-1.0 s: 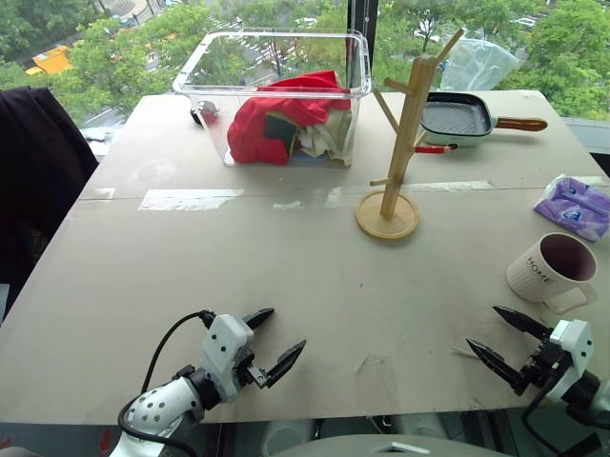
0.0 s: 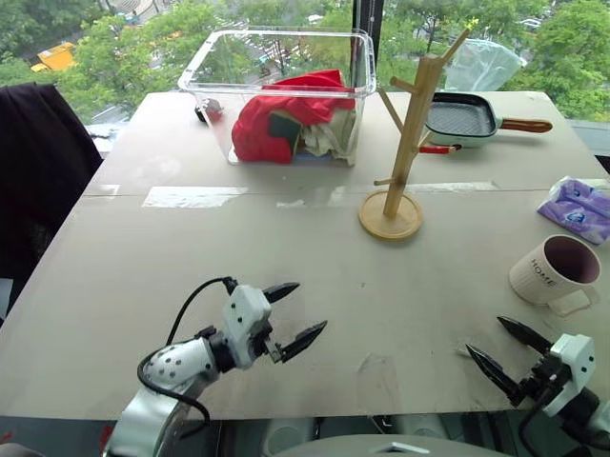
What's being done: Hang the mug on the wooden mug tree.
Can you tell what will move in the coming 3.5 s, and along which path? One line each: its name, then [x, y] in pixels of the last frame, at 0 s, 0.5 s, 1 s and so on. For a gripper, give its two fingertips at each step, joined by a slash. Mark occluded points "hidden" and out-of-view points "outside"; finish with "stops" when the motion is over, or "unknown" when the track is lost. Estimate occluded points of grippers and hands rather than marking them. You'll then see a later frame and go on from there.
cream HOME mug: [555, 273] [556, 274] [553, 271] [544, 273] [500, 272] [466, 203] [449, 185] [417, 185]
left gripper: [299, 284]/[327, 321] [331, 277]/[349, 325] [346, 275]/[360, 326] [351, 270]/[367, 320] [335, 247]/[364, 286] [323, 227]/[360, 262] [325, 227]/[364, 265] [326, 228]/[364, 266]
right gripper: [465, 344]/[497, 317] [505, 330]/[542, 319] [536, 310]/[571, 310] [557, 298]/[575, 301] [527, 277]/[538, 266] [491, 182]/[496, 171] [471, 161]/[475, 145] [438, 167]/[450, 129]

